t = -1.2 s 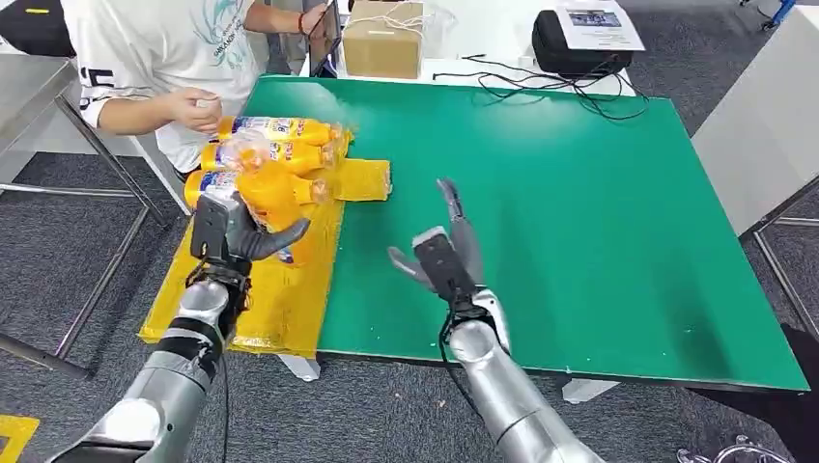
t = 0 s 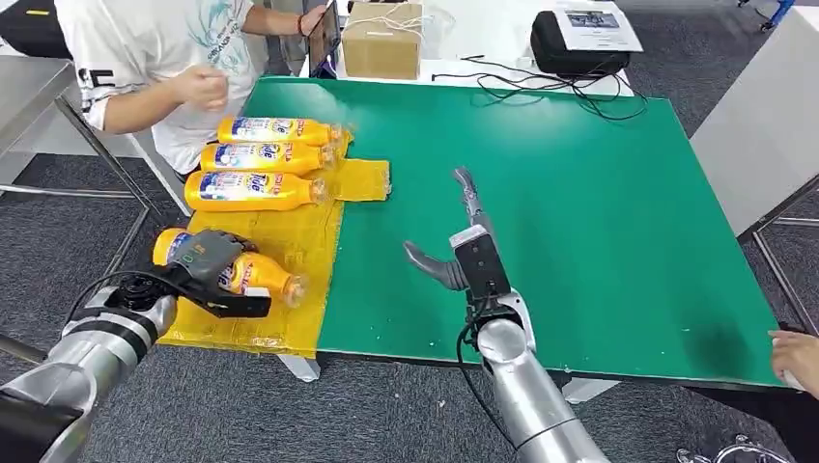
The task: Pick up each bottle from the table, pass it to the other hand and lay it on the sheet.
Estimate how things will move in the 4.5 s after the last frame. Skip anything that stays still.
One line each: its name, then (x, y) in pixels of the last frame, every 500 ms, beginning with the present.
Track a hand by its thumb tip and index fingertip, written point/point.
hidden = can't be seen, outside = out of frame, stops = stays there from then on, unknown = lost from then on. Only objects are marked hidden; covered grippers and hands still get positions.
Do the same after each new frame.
orange Tide detergent bottle: (227, 266) (248, 258) (247, 258) (241, 260) stops
left robot hand: (260, 295)/(256, 247) (260, 300)/(268, 239) (256, 303)/(268, 240) (250, 307)/(266, 242) (272, 290)/(273, 223) (312, 260)/(285, 190) (363, 254)/(319, 183) (379, 261)/(335, 189) (377, 264)/(328, 196) (369, 269)/(312, 210)
right robot hand: (404, 243)/(457, 170) (399, 245)/(450, 171) (400, 247)/(450, 173) (402, 250)/(451, 176) (398, 249)/(450, 178) (390, 247)/(448, 179) (385, 261)/(451, 198) (387, 268)/(454, 207) (401, 269)/(474, 213) (426, 272)/(512, 225)
human hand on the left: (221, 74)/(227, 83) (309, 42)/(317, 52) (321, 42)/(329, 53) (314, 50)/(322, 61) (306, 53)/(313, 63) (297, 51)/(304, 60) (295, 49)/(302, 58) (317, 48)/(324, 58) (333, 47)/(339, 57) (335, 47)/(339, 56)

